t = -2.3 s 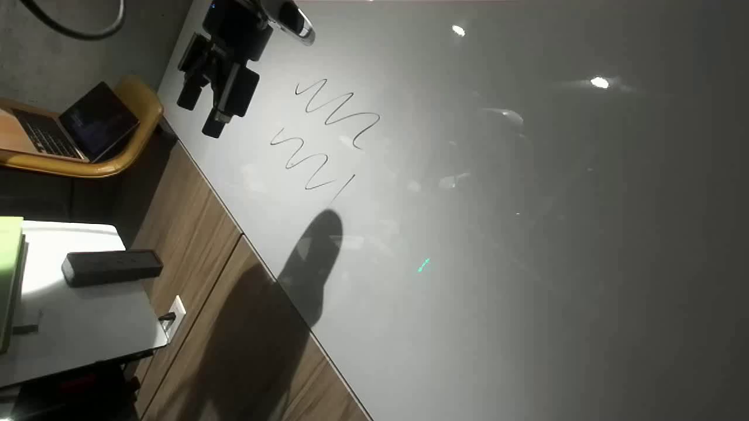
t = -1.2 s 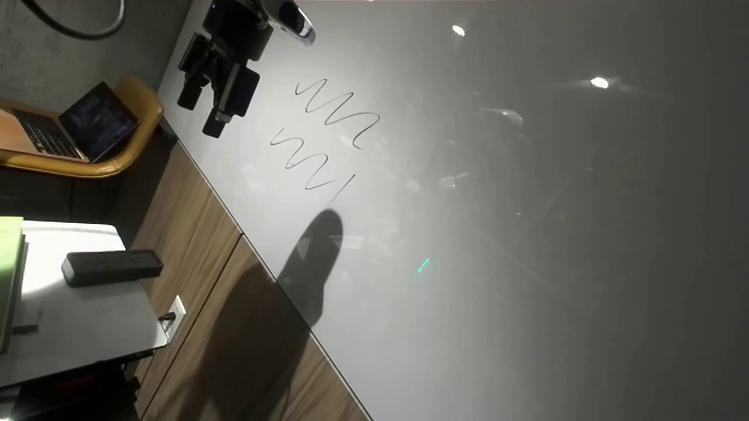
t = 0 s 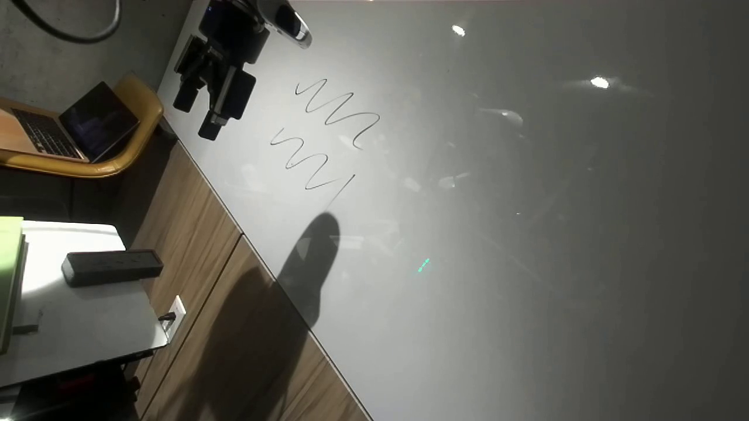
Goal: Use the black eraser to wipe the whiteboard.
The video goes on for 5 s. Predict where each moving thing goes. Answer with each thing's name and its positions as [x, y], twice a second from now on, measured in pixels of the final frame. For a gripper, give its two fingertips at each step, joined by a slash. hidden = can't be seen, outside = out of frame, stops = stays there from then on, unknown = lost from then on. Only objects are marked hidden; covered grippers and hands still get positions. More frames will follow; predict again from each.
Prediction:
black eraser: [111, 268] [111, 268] [111, 268] [111, 268] [111, 268] [111, 268] [111, 268] [116, 266] [155, 225] [193, 183] [237, 149]
gripper: [206, 137]/[182, 112] [179, 162]/[155, 134] [173, 191]/[149, 163] [148, 217]/[125, 187] [140, 242]/[118, 211] [128, 264]/[105, 233] [127, 279]/[104, 248] [118, 278]/[102, 257] [125, 263]/[111, 247] [185, 197]/[172, 183] [249, 141]/[236, 128]

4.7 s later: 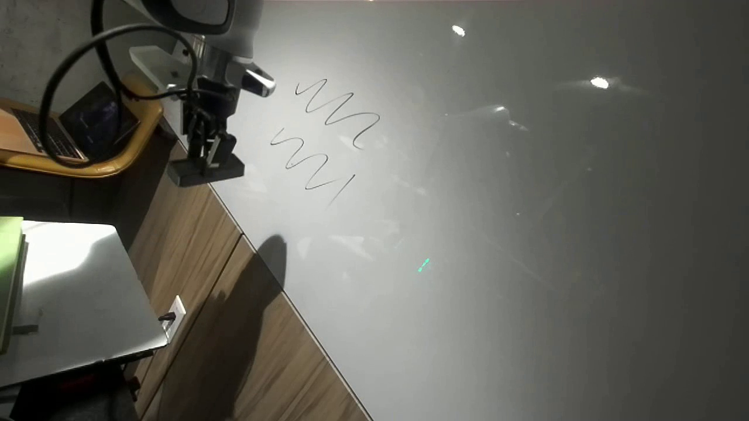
black eraser: [206, 170] [252, 139] [298, 109] [334, 89] [326, 124] [311, 149] [294, 166] [277, 182] [295, 178] [307, 169] [338, 144]
gripper: [207, 176]/[195, 162] [263, 129]/[250, 117] [312, 94]/[300, 84] [335, 94]/[322, 85] [327, 132]/[315, 123] [312, 158]/[301, 148] [279, 182]/[268, 172] [271, 194]/[259, 184] [295, 186]/[284, 176] [307, 179]/[296, 170] [338, 154]/[325, 147]

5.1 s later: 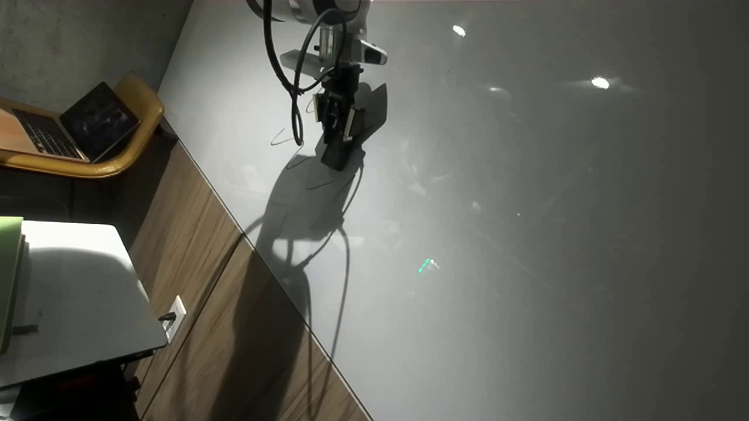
black eraser: [343, 140] [360, 127] [371, 111] [315, 80] [301, 77] [280, 63] [291, 73] [310, 83] [344, 108] [368, 133] [361, 153]
gripper: [343, 151]/[329, 145] [373, 139]/[358, 133] [374, 117]/[358, 112] [316, 92]/[304, 85] [300, 87]/[288, 80] [278, 73]/[266, 65] [293, 84]/[281, 77] [310, 92]/[297, 86] [348, 118]/[334, 113] [372, 142]/[356, 135] [359, 168]/[344, 160]

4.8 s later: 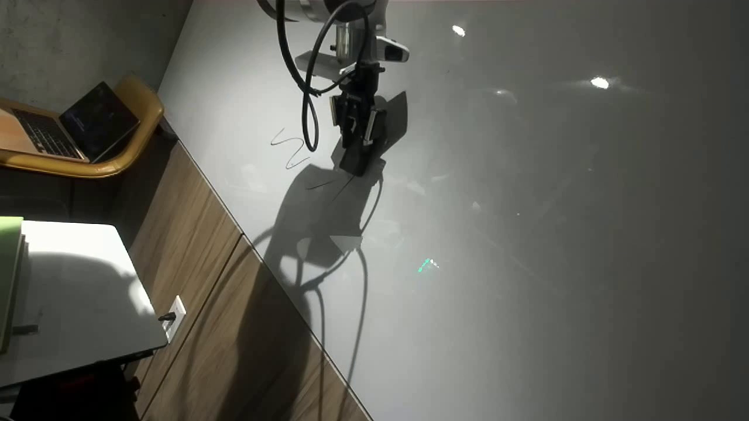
black eraser: [364, 144] [356, 166] [337, 178] [315, 188] [273, 168] [264, 138] [267, 128] [279, 148] [304, 177] [329, 201] [346, 216]
gripper: [363, 155]/[348, 148] [355, 179]/[341, 171] [355, 185]/[340, 177] [315, 200]/[302, 191] [273, 180]/[261, 171] [265, 149]/[253, 141] [269, 135]/[257, 127] [280, 158]/[268, 151] [305, 188]/[293, 180] [340, 224]/[326, 216] [346, 231]/[332, 222]

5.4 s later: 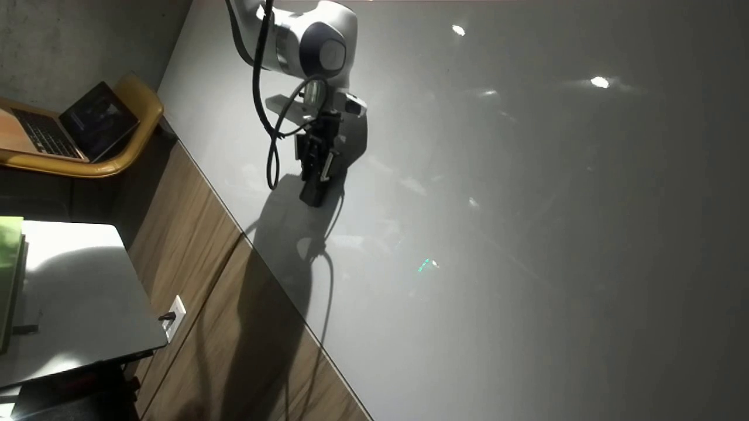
black eraser: [320, 177] [303, 134] [301, 129] [305, 130] [310, 134] [283, 159] [234, 196] [145, 226] [104, 239] [88, 250] [98, 258]
gripper: [320, 190]/[307, 182] [301, 142]/[289, 135] [300, 139]/[288, 131] [305, 140]/[293, 133] [310, 145]/[298, 138] [286, 166]/[273, 158] [235, 208]/[220, 198] [137, 238]/[121, 223] [105, 247]/[88, 231] [89, 258]/[73, 242] [84, 263]/[68, 246]

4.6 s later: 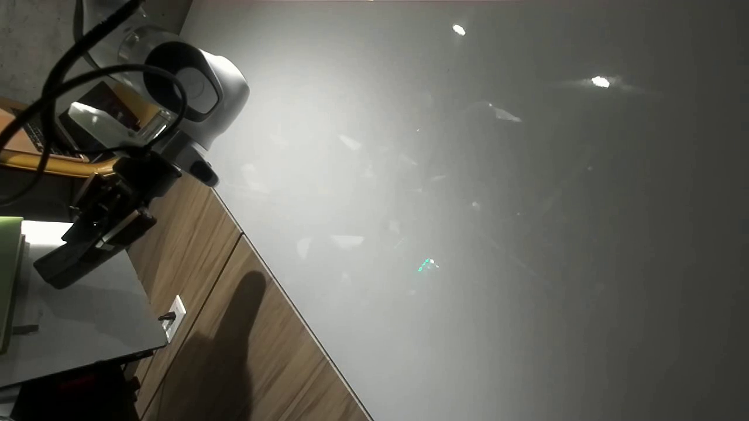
black eraser: [85, 253] [101, 259] [116, 265] stops
gripper: [87, 260]/[71, 243] [88, 262]/[73, 245] [132, 265]/[121, 248] [113, 274]/[103, 257] [105, 271]/[95, 253] [110, 277]/[92, 246] [111, 273]/[92, 241] [127, 249]/[92, 215] [160, 232]/[115, 205] [166, 236]/[120, 213] [166, 254]/[120, 232]

